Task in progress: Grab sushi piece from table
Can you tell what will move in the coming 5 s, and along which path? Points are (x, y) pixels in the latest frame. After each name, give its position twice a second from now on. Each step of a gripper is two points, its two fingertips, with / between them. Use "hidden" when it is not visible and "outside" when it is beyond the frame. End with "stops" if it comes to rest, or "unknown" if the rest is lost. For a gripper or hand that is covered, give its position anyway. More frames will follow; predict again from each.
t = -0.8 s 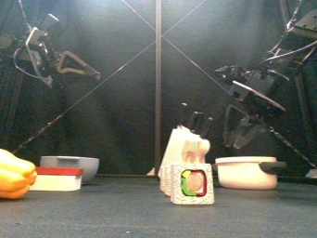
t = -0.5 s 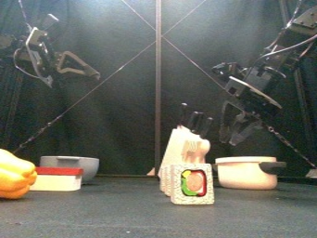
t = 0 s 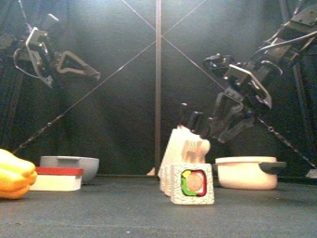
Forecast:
right gripper: (210, 138)/(221, 142) (190, 145)/(197, 148) (176, 152)/(181, 155) (171, 160)/(176, 162) (165, 167)/(170, 170) (159, 171)/(170, 173) (157, 170)/(178, 174) (157, 175)/(182, 180) (158, 180)/(184, 185) (159, 185)/(185, 188) (162, 187)/(185, 189)

